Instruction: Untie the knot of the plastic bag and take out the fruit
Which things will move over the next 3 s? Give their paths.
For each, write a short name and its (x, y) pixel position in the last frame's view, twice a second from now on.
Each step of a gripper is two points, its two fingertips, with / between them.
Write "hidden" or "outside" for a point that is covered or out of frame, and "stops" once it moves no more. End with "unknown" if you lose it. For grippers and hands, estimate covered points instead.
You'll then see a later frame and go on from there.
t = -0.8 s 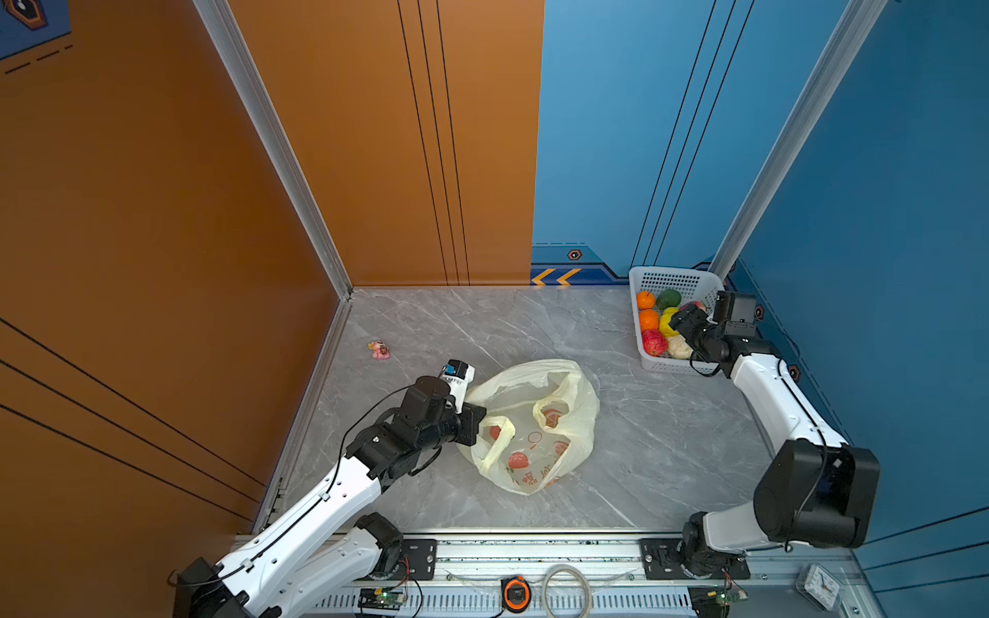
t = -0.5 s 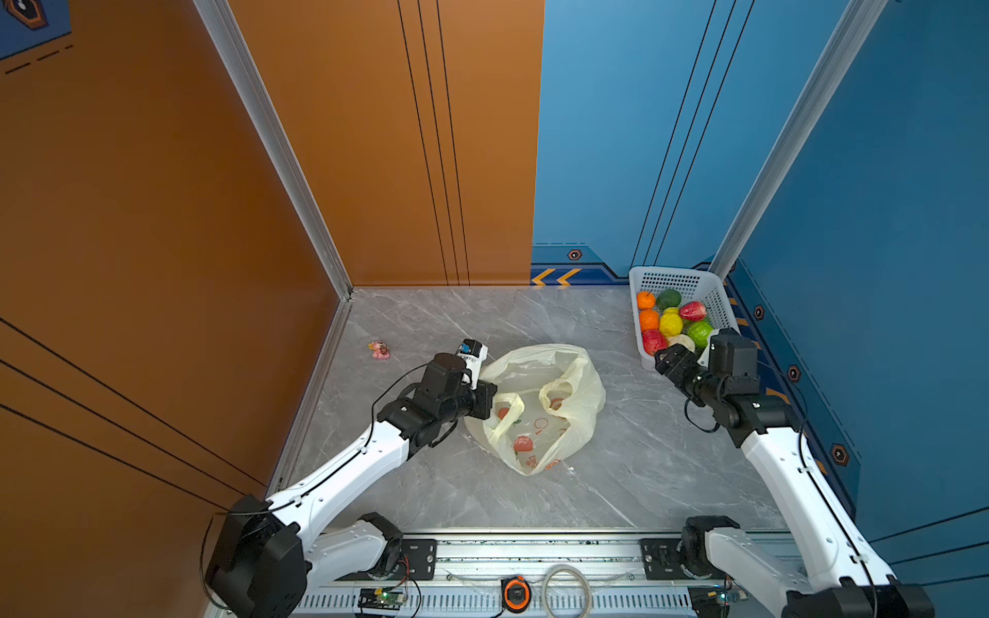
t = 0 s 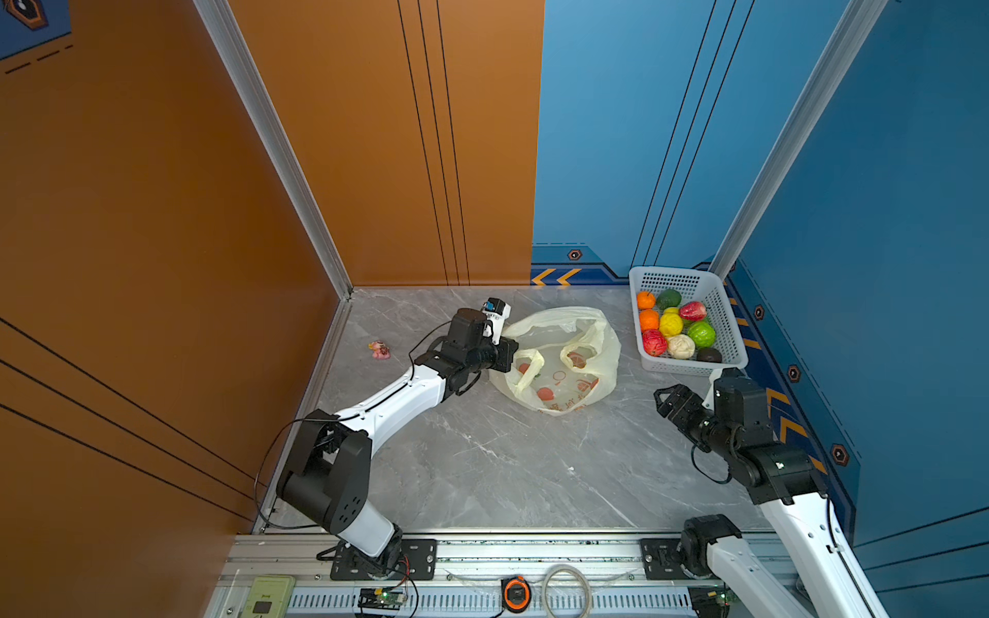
robot's left gripper: (517, 344)/(517, 344) (503, 343)/(532, 352) (463, 373)/(498, 383) (402, 389)/(442, 391) (396, 378)/(433, 379) (391, 376)/(427, 375) (390, 371)/(427, 370)
robot's right gripper: (655, 394)/(679, 416) (654, 397)/(680, 420) (642, 389)/(680, 405) (639, 375)/(677, 380) (641, 369)/(678, 374) stops

